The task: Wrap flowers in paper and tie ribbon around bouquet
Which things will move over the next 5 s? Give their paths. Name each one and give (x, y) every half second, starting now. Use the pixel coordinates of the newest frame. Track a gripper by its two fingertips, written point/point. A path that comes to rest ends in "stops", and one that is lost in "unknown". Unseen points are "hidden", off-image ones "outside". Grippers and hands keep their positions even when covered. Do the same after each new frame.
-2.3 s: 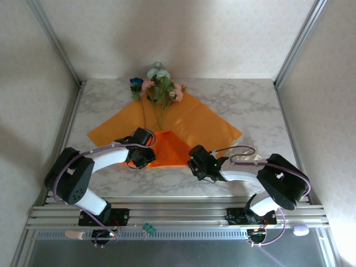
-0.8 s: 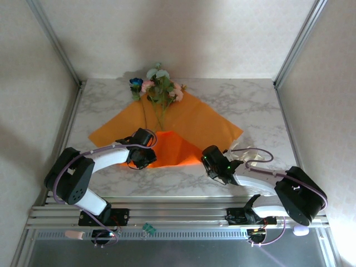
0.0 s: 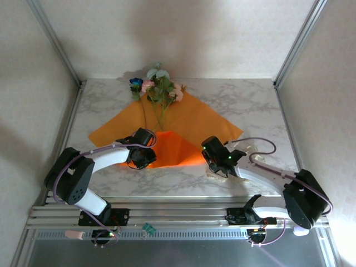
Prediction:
robot's left gripper: (151, 162)/(153, 161) (151, 162)/(153, 161) (148, 162)/(151, 156) (141, 170)/(141, 165) (138, 170)/(138, 168) (140, 165)/(141, 161) (140, 169)/(143, 161) (138, 167)/(141, 159) (139, 149)/(142, 142) (142, 158)/(145, 153) (128, 158)/(131, 152)
robot's right gripper: (206, 153)/(210, 159) (182, 160)/(183, 161) (185, 161)/(186, 162) stops

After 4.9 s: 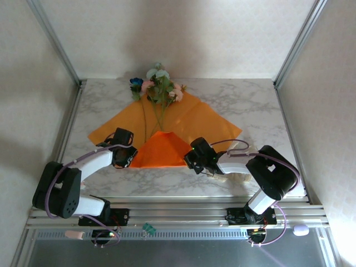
robot's left gripper: (130, 160)/(133, 155) (131, 169)/(136, 161) (129, 171)/(133, 163) (129, 171)/(129, 169) (128, 163)/(130, 158) (139, 160)/(140, 156) (136, 165)/(138, 161) (125, 166)/(127, 162) (115, 161)/(119, 155) (125, 170)/(128, 163) (127, 166)/(128, 163)
robot's right gripper: (185, 161)/(186, 161) (185, 161)/(185, 161) (185, 161)/(185, 161) (185, 160)/(185, 161) (186, 159)/(187, 160) (150, 160)/(150, 161) (154, 164)/(155, 164) (154, 164)/(155, 164) (155, 164)/(155, 164) stops

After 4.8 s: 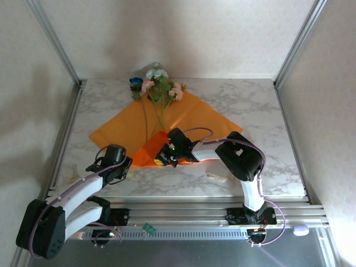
robot's left gripper: (126, 166)/(128, 161) (127, 164)/(127, 164) (127, 163)/(127, 163) (123, 170)/(126, 163) (131, 174)/(133, 168) (132, 168)/(132, 168) (133, 173)/(135, 169) (135, 171)/(136, 169) (141, 170)/(143, 164) (125, 156)/(129, 147) (87, 145)/(93, 136)
robot's right gripper: (156, 161)/(156, 161) (155, 158)/(157, 161) (153, 161)/(157, 169) (162, 153)/(166, 160) (166, 150)/(169, 157) (169, 152)/(172, 158) (169, 151)/(173, 157) (170, 152)/(173, 158) (170, 152)/(174, 158) (162, 149)/(163, 150) (149, 152)/(150, 152)

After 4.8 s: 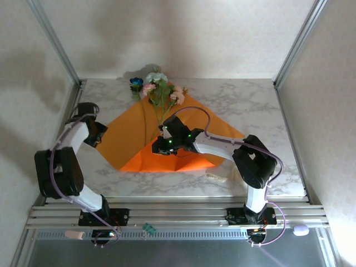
orange wrapping paper: (166, 135) (166, 135) (167, 134) (172, 134) (180, 135) (181, 135) (181, 135) stops
robot's left gripper: (96, 142)/(102, 133) (89, 142)/(96, 133) (99, 133)/(100, 132) (113, 113)/(113, 113) (145, 105)/(145, 105) (158, 113)/(158, 113) (169, 116)/(169, 116) (174, 117)/(174, 117) (172, 121)/(177, 116) (151, 150)/(155, 146) (155, 160)/(159, 157)
robot's right gripper: (152, 152)/(153, 152) (149, 153)/(150, 153) (150, 153)/(150, 154) (151, 154)/(152, 154) (152, 154)/(153, 154) (159, 139)/(163, 141) (163, 136)/(171, 138) (166, 139)/(170, 140) (171, 143)/(171, 143) (174, 147)/(174, 147) (176, 146)/(176, 146)

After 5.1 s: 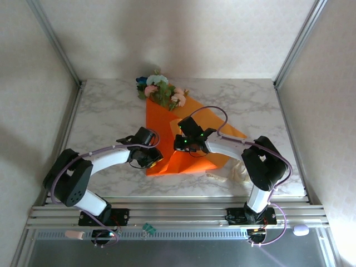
orange wrapping paper: (184, 136) (185, 136) (186, 136) (186, 136) (187, 136) (187, 136) (187, 136) (187, 136) (188, 136) (191, 137) (193, 137)
dark blue rose: (147, 106) (147, 106) (147, 106) (147, 106) (147, 107) (147, 107) (148, 107) (148, 107) (148, 107) (151, 105) (154, 102)
pink flower: (157, 110) (157, 111) (158, 111) (158, 111) (158, 112) (158, 112) (158, 112) (158, 112) (158, 112) (161, 111) (165, 109)
pale blue flower: (161, 100) (162, 101) (162, 101) (162, 101) (162, 102) (162, 102) (162, 102) (162, 102) (162, 102) (167, 101) (172, 99)
peach flower: (171, 112) (172, 112) (173, 112) (173, 112) (173, 113) (174, 113) (174, 113) (174, 113) (174, 113) (179, 112) (184, 111)
robot's left gripper: (156, 162)/(160, 159) (161, 165)/(164, 162) (161, 165)/(162, 165) (161, 166)/(163, 165) (147, 161)/(151, 158) (150, 162)/(151, 161) (152, 157)/(154, 155) (157, 152)/(158, 151) (158, 160)/(158, 160) (159, 146)/(159, 146) (155, 146)/(155, 146)
robot's right gripper: (176, 147)/(177, 147) (180, 146)/(185, 147) (165, 166)/(165, 166) (169, 173)/(169, 174) (168, 173)/(168, 173) (171, 174)/(171, 174) (172, 174)/(172, 174) (173, 174)/(173, 174) (174, 174)/(174, 174) (175, 172)/(175, 172) (174, 167)/(174, 167)

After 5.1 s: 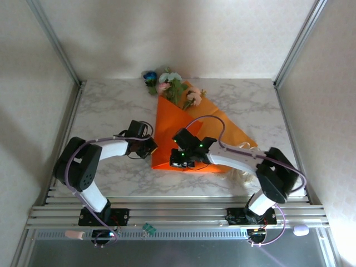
dark blue rose: (155, 101) (155, 107) (155, 108) (156, 108) (156, 108) (157, 108) (158, 107) (159, 106) stops
pink flower: (166, 108) (165, 115) (165, 116) (165, 116) (166, 116) (166, 115) (168, 114) stops
robot's left gripper: (156, 149)/(156, 149) (158, 159)/(158, 159) (159, 160)/(159, 160) (161, 149)/(162, 148) (159, 143)/(160, 142) (160, 135)/(161, 134) (161, 126)/(162, 125) (161, 117)/(162, 116) (162, 107)/(162, 106) (157, 103)/(159, 99) (151, 133)/(153, 129)
robot's right gripper: (172, 164)/(172, 164) (164, 168)/(164, 168) (162, 174)/(162, 174) (166, 178)/(166, 178) (166, 178)/(166, 178) (166, 177)/(166, 177) (166, 175)/(167, 175) stops

